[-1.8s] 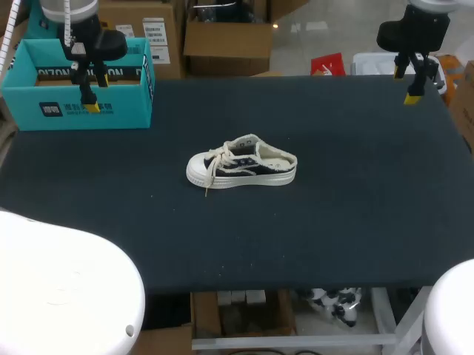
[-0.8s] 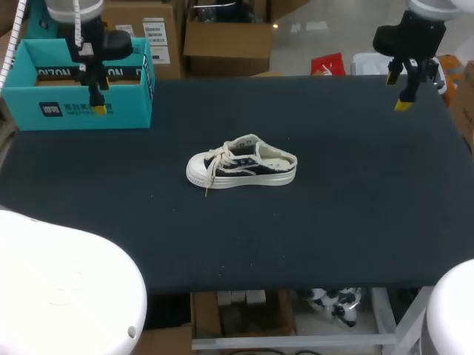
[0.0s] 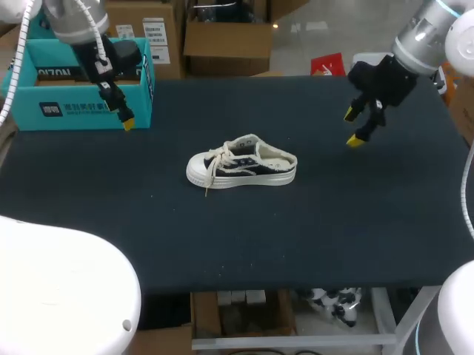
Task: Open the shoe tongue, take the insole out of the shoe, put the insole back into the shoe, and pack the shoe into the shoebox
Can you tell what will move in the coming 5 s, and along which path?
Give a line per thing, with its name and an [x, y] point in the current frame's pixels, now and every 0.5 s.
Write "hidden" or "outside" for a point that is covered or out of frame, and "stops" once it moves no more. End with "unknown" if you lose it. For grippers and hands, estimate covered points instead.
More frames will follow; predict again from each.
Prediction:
robot's left gripper: [122, 113] [129, 117] [153, 125] [172, 129] [181, 128] [203, 134] [209, 136] [212, 140] [227, 136] [244, 141] [247, 145]
robot's right gripper: [352, 128] [347, 134] [329, 145] [311, 160] [297, 162] [292, 166] [287, 169] [282, 170] stops

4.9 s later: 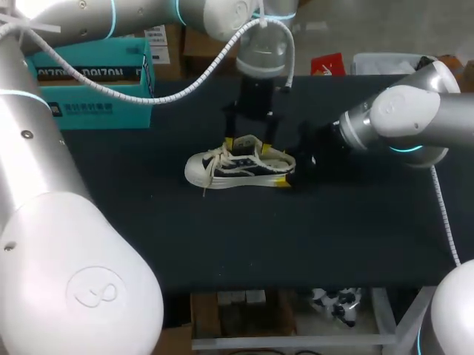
robot's left gripper: [247, 144] [250, 146] [242, 142] [214, 148] [199, 152] [210, 139] [225, 130] [237, 131] [243, 138] [242, 155] [240, 164]

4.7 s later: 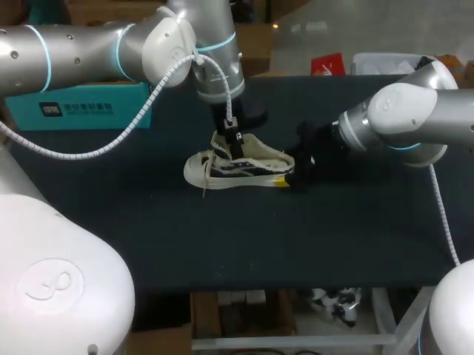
blue and white insole: [241, 168] [241, 168] [241, 169] [241, 169] [241, 169] [241, 167] [241, 165] [241, 166] [244, 163] [251, 157] [258, 151]
robot's left gripper: [240, 159] [243, 167] [246, 174] [246, 173] [246, 172] [244, 165] [244, 161] [246, 163] [258, 158] [261, 154] [261, 144]

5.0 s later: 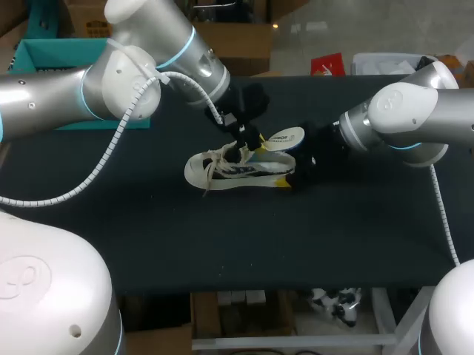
blue and white insole: [258, 151] [264, 141] [263, 135] [262, 135] [240, 134] [215, 133] [193, 136] [189, 135] [201, 126] [213, 117] [218, 108]
robot's left gripper: [261, 144] [265, 130] [261, 125] [261, 125] [254, 125] [213, 121] [187, 125] [180, 128] [185, 126] [206, 110] [213, 93]
robot's right gripper: [281, 171] [284, 169] [302, 154] [290, 131] [282, 130] [271, 131] [257, 136] [255, 140] [254, 140] [262, 143] [262, 152]

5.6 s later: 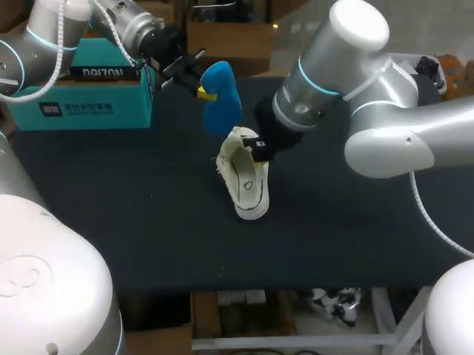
blue and white insole: [221, 99] [223, 102] [232, 109] [243, 117] [249, 129] [252, 140] [252, 150] [260, 156] [266, 165] [266, 175] [266, 179]
robot's left gripper: [215, 89] [217, 93] [220, 93] [235, 106] [245, 120] [247, 132] [246, 141] [258, 146] [262, 156] [262, 166] [260, 168]
robot's right gripper: [260, 161] [270, 158] [274, 153] [297, 153] [315, 163] [310, 162] [308, 160] [296, 167] [291, 165] [288, 170] [284, 173]

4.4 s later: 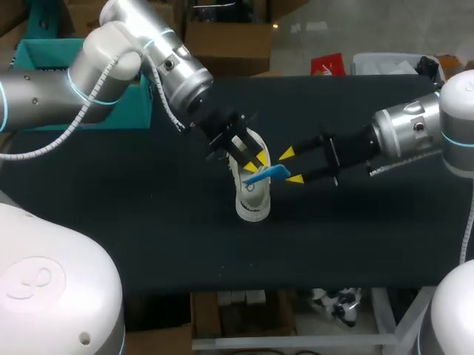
blue and white insole: [267, 175] [266, 177] [266, 185] [270, 187] [274, 189] [277, 192] [276, 194] [274, 190] [263, 186] [258, 187] [253, 187]
robot's left gripper: [262, 165] [261, 167] [254, 168] [237, 153] [229, 144] [220, 127] [217, 121] [218, 119] [225, 138] [226, 141] [237, 158]
robot's right gripper: [289, 170] [285, 172] [284, 174] [285, 174] [287, 176] [288, 182] [288, 183] [286, 181] [278, 175] [273, 178] [271, 185]

